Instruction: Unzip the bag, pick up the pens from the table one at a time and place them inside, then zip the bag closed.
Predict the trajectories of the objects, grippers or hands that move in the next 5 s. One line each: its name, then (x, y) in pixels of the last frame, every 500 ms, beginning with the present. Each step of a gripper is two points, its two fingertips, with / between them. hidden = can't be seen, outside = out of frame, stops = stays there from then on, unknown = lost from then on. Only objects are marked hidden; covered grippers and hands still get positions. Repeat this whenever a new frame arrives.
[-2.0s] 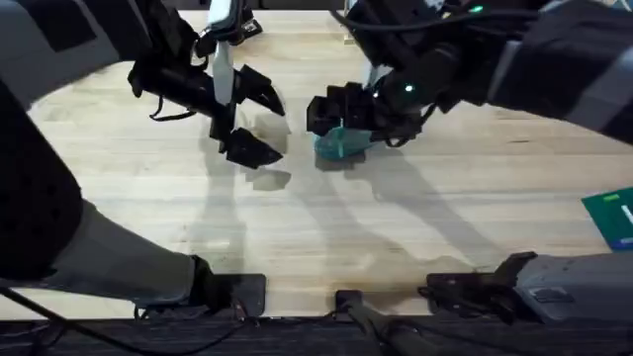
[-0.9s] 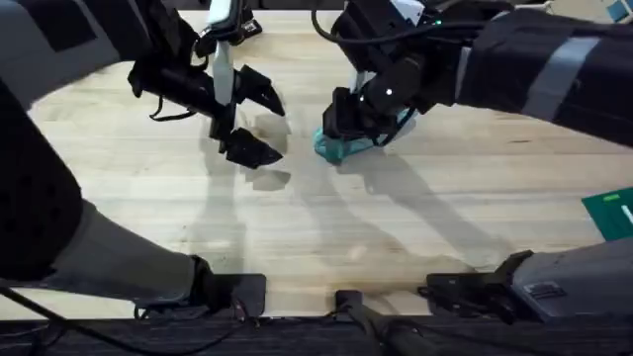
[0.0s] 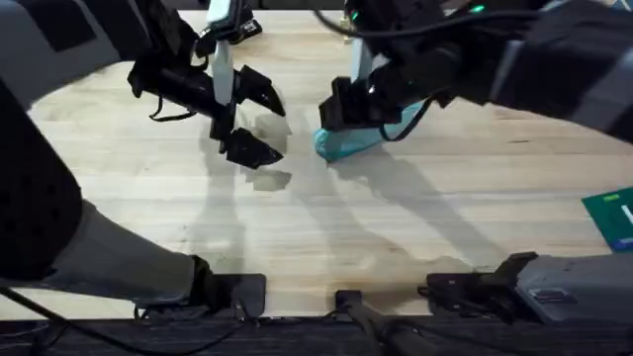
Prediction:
robot's left gripper: (286, 114)/(286, 152) (294, 100)/(295, 140) (314, 83)/(318, 123) (327, 97)/(330, 132) (334, 111)/(335, 118) (335, 114)/(335, 114) (334, 117)/(334, 117) (333, 117)/(333, 117) (333, 117)/(333, 117) (333, 100)/(337, 131) (319, 94)/(326, 124)
robot's right gripper: (332, 125)/(332, 125) (333, 103)/(333, 103) (331, 97)/(331, 97) (331, 97)/(331, 97) (330, 96)/(331, 96) (354, 93)/(355, 93) (418, 70)/(418, 70) (423, 67)/(423, 67) (385, 19)/(427, 35) (381, 18)/(421, 40) (351, 42)/(394, 49)

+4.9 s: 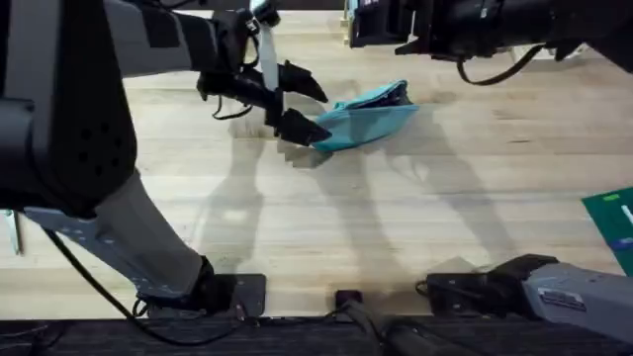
robot's left gripper: (327, 99)/(333, 129) (280, 67)/(292, 98) (271, 80)/(282, 111) (271, 80)/(282, 114) (271, 80)/(282, 114) (271, 80)/(282, 114) (272, 80)/(282, 114) (290, 85)/(297, 120) (317, 109)/(320, 139) (320, 119)/(320, 119) (320, 118)/(320, 118)
robot's right gripper: (355, 38)/(398, 46) (326, 91)/(370, 82) (320, 90)/(364, 77) (321, 106)/(354, 96) (330, 103)/(346, 98) (340, 102)/(340, 102) (340, 92)/(340, 92) (339, 91)/(339, 91) (337, 86)/(338, 86) (337, 87)/(337, 86) (343, 83)/(343, 83)

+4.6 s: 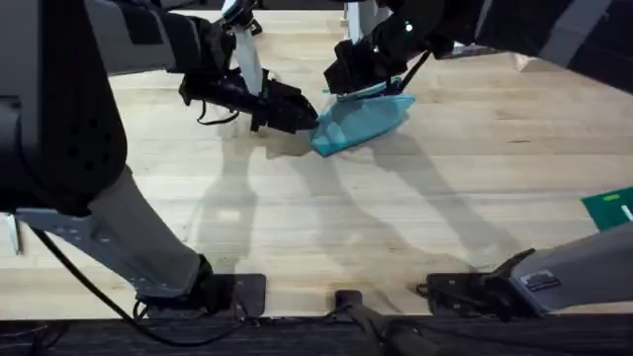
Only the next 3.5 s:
robot's left gripper: (320, 118)/(320, 118) (320, 118)/(320, 118) (320, 118)/(320, 118) (324, 118)/(324, 118) (321, 117)/(321, 117) (321, 117)/(321, 117) (320, 111)/(322, 123) (316, 109)/(320, 138)
robot's right gripper: (338, 86)/(338, 86) (343, 83)/(343, 83) (387, 82)/(387, 82) (435, 87)/(435, 87) (438, 94)/(447, 96) (448, 52)/(499, 60) (461, 57)/(518, 64) (451, 71)/(509, 66)

